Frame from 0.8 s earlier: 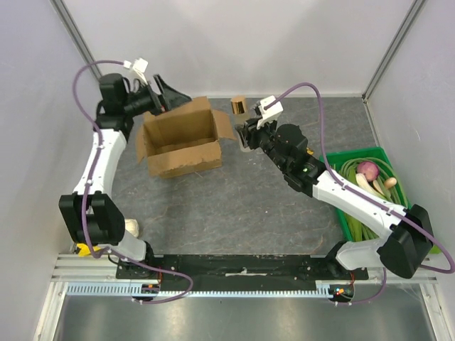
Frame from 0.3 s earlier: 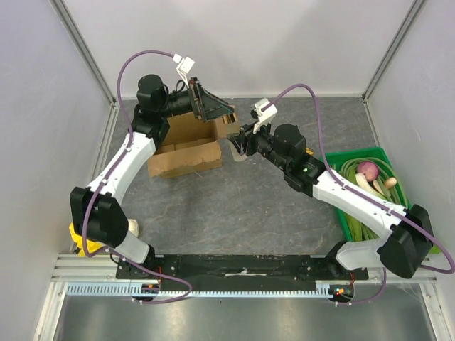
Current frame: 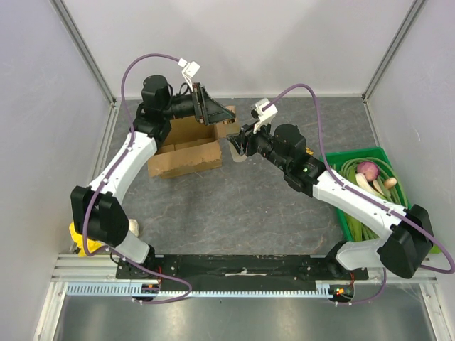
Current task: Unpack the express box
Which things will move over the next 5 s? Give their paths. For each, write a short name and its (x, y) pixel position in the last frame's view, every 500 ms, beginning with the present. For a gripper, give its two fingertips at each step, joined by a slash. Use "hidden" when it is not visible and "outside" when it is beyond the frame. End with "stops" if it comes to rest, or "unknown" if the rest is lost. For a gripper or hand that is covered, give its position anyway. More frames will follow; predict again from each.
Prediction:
frosted bottle with gold cap: (235, 135) (235, 136) (249, 140) (262, 144) (274, 148) hidden (264, 137) stops
robot's left gripper: (230, 111)/(235, 115) (235, 119)/(238, 120) (240, 118)/(243, 121) (262, 119)/(268, 123) (277, 132)/(283, 139) (270, 128)/(278, 134) (268, 127)/(276, 132) (265, 126)/(277, 133) (262, 125)/(278, 134) (253, 116)/(273, 124) (217, 120)/(240, 125)
robot's right gripper: (228, 135)/(238, 129) (229, 136)/(238, 130) (231, 131)/(252, 121) (280, 121)/(308, 122) (294, 125)/(324, 128) (295, 127)/(325, 128) (294, 128)/(324, 129) (292, 129)/(321, 129) (292, 129)/(322, 129) (293, 131)/(322, 131) (297, 133)/(327, 133)

